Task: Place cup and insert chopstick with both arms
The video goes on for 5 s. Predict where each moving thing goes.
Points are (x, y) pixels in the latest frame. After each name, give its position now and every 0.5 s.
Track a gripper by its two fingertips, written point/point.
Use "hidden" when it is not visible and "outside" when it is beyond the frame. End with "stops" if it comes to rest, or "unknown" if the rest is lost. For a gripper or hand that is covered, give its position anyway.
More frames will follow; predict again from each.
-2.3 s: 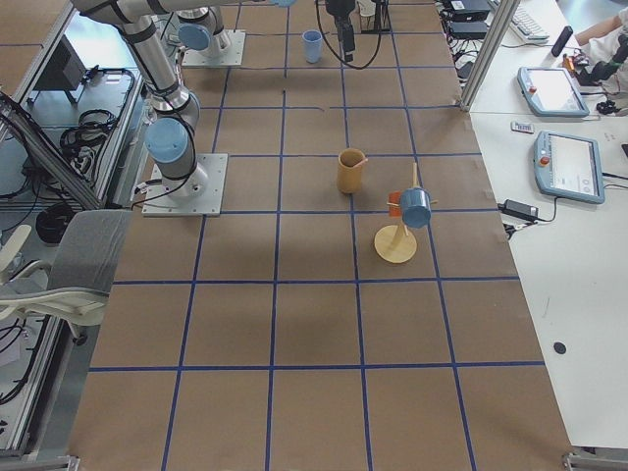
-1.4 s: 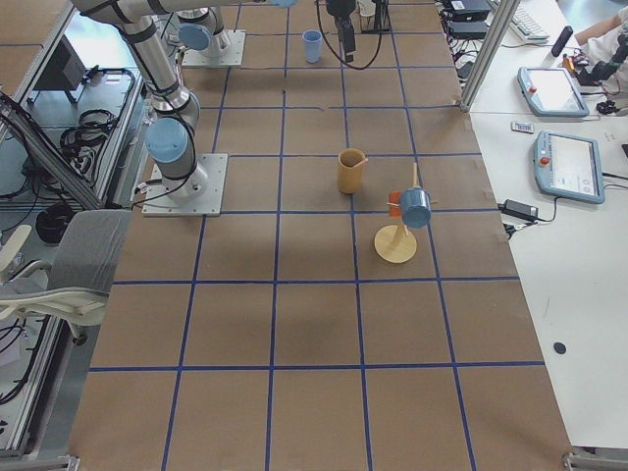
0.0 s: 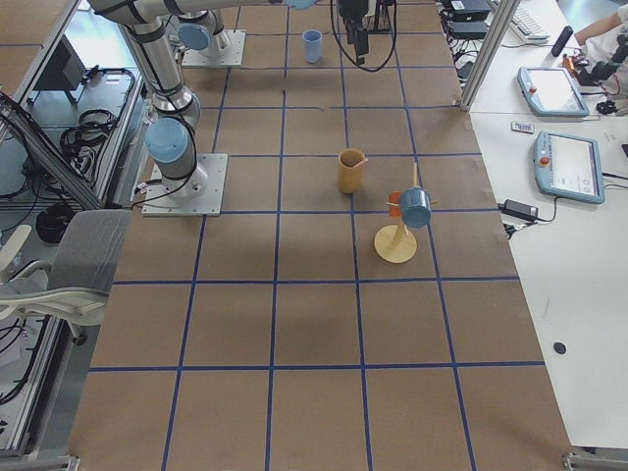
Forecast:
light blue cup: (312, 46) (312, 46) hidden hidden hidden (312, 46) (312, 46) (321, 46) (334, 46) hidden hidden
robot's left gripper: outside outside outside outside/(330, 4) (320, 16)/(321, 29) (314, 35)/(312, 48) (310, 42)/(309, 52) (316, 46)/(316, 46) (333, 41)/(333, 42) (354, 56)/(354, 56) (376, 75)/(376, 76)
robot's right gripper: (352, 45)/(360, 64) (358, 59)/(369, 77) (367, 92)/(391, 104) (358, 124)/(389, 131) (347, 148)/(376, 146) (348, 157)/(375, 150) (347, 167)/(375, 163) (350, 168)/(373, 165) (355, 167)/(369, 165) stops

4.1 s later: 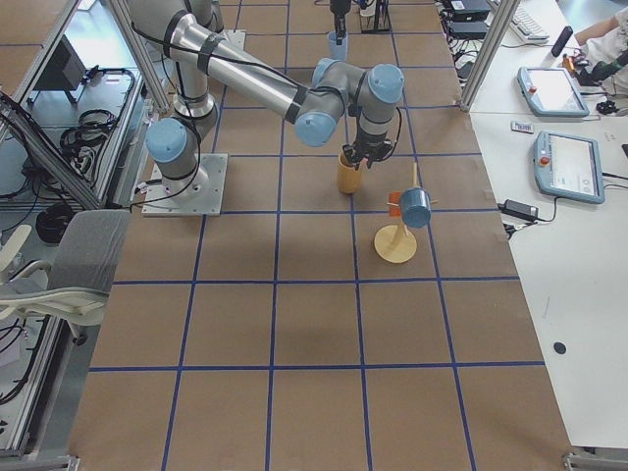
light blue cup: (338, 46) hidden hidden hidden (388, 93) stops
pink chopstick: (355, 170) (356, 170) (356, 171) (359, 163) (363, 147) (370, 118) (377, 88) (380, 79) stops
robot's left gripper: (338, 44)/(338, 45) (361, 61)/(361, 61) (379, 80)/(379, 81) (383, 88)/(383, 89) (391, 75)/(392, 82) (382, 34)/(385, 45) (350, 4)/(350, 16) outside/(341, 1) outside stops
robot's right gripper: (356, 168)/(368, 166) (359, 166)/(365, 165) (360, 165)/(364, 164) (363, 161)/(366, 161) (365, 142)/(368, 141) (370, 111)/(373, 112) (374, 78)/(376, 79) (376, 69)/(379, 70) (378, 59)/(381, 60) (378, 60)/(381, 61) (377, 70)/(379, 70)

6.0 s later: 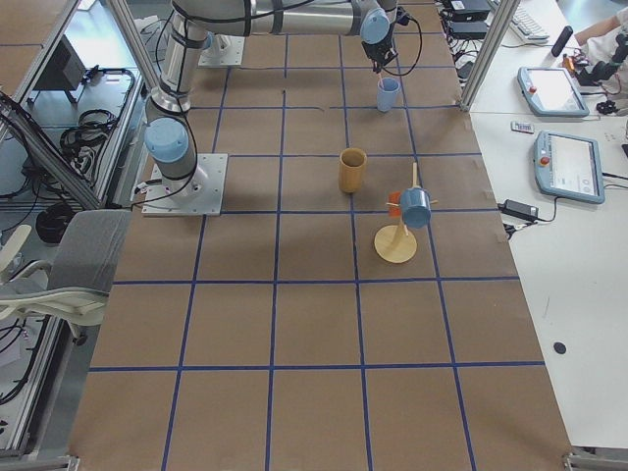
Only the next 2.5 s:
robot's right gripper: (376, 72)/(378, 73) (374, 71)/(382, 76) (377, 55)/(395, 67) (379, 59)/(391, 76) (348, 52)/(358, 70) (345, 50)/(351, 69)

